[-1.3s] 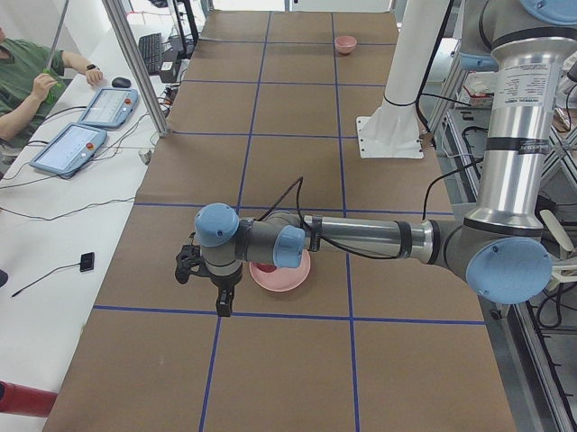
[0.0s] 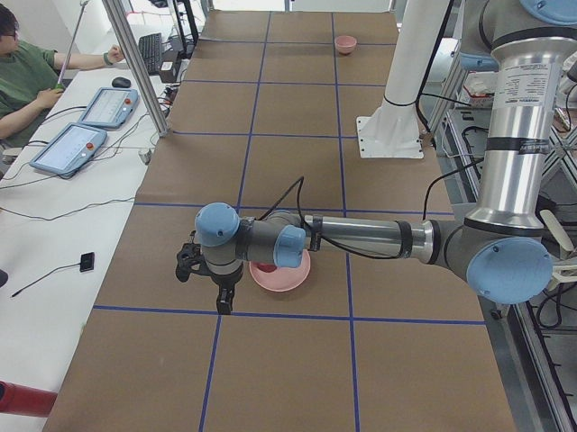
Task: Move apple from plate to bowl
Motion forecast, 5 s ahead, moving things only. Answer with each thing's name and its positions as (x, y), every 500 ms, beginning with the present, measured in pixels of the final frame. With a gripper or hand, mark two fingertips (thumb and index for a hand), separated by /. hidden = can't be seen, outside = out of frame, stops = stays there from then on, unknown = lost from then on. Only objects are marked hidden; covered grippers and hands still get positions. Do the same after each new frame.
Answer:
green-handled reacher stick: (72, 43) (84, 43) (96, 42) (107, 41) (116, 44) (122, 47) stops
hand on the left: (59, 89)/(63, 92) (66, 81)/(71, 84) (74, 74)/(80, 77) (82, 66)/(88, 70) (95, 69)/(101, 73) (103, 73)/(108, 78) (91, 79)/(98, 85) (80, 84)/(88, 91) (76, 85)/(84, 93) stops
hand on the right: (118, 56)/(123, 50) (104, 62)/(108, 61) (90, 69)/(94, 72) (77, 75)/(80, 83) (62, 82)/(61, 88) (53, 87)/(48, 92) (57, 89)/(51, 95) (62, 91)/(55, 97) (64, 91)/(58, 98) stops
robot's right gripper: (295, 10)/(296, 4) (298, 13)/(298, 7) (319, 23)/(316, 19) (331, 33)/(327, 32) (340, 39)/(334, 39) (339, 43)/(333, 43) (340, 47)/(333, 47) (342, 48)/(335, 48) stops

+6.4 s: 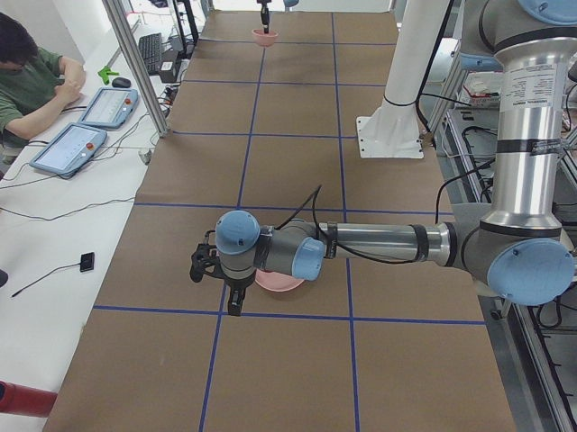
small pink bowl: (264, 38) (253, 69) (250, 92) (254, 109) (257, 124) (260, 125) stops
robot's left gripper: (237, 309)/(244, 277) (238, 315)/(245, 283) (234, 315)/(241, 283) (232, 314)/(239, 282) (231, 314)/(239, 282) (232, 314)/(239, 283) (229, 310)/(236, 279) (233, 281)/(239, 253) (250, 262)/(252, 237) (262, 265)/(262, 241) (266, 269)/(267, 246)
robot's right gripper: (268, 40)/(268, 40) (254, 65)/(254, 65) (251, 99)/(251, 98) (254, 117)/(254, 116) (258, 119)/(258, 119) (265, 121)/(265, 119) (260, 114)/(261, 107) (248, 92)/(250, 84) (247, 86)/(248, 79) stops

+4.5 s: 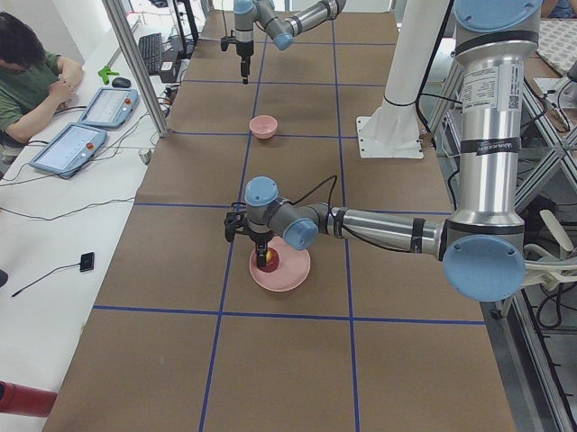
red-yellow apple: (268, 260) (268, 260) (268, 260) (267, 257) (264, 247) (257, 206) (251, 165) (252, 136) (256, 114) (262, 108) (264, 113)
robot's left gripper: (261, 265)/(262, 241) (266, 269)/(266, 245) (269, 272)/(270, 249) (270, 270)/(271, 251) (268, 260)/(269, 241) (262, 235)/(263, 216) (252, 185)/(250, 168) (262, 136)/(258, 121) (263, 116)/(259, 103) (268, 116)/(264, 104) (270, 121)/(266, 109)

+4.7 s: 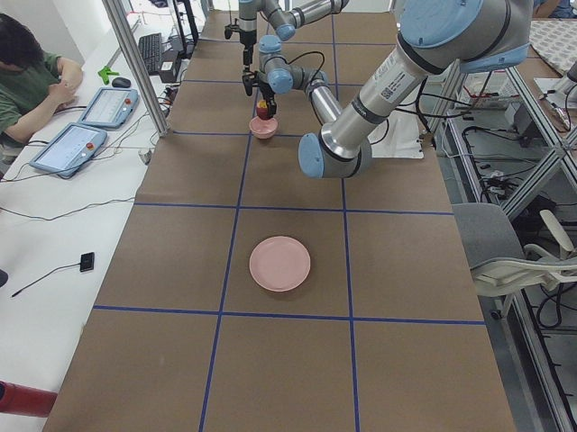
red-yellow apple: (265, 110) (263, 115) (263, 118) (263, 121) stops
robot's left gripper: (270, 118)/(266, 106) (269, 123)/(265, 111) (268, 127)/(264, 115) (268, 130)/(264, 118) (269, 130)/(265, 119) (267, 130)/(263, 117) (266, 129)/(262, 114) (261, 137)/(261, 122) (246, 173)/(251, 155) (223, 232)/(236, 210) (223, 306)/(237, 277)
robot's right gripper: (249, 75)/(251, 68) (249, 75)/(251, 68) (249, 75)/(251, 68) (249, 75)/(252, 68) (249, 75)/(251, 68) (249, 74)/(251, 67) (249, 69)/(251, 62) (251, 66)/(253, 58) (250, 47)/(253, 39) (263, 21)/(265, 13) (281, 10)/(282, 3)

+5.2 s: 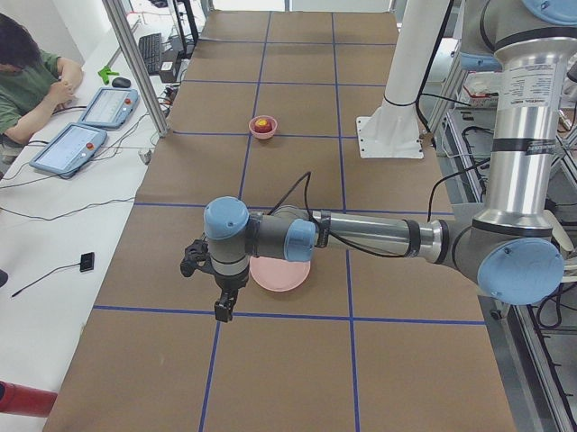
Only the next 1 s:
robot's left gripper: (228, 317)/(241, 287) (237, 331)/(248, 299) (238, 332)/(247, 300)

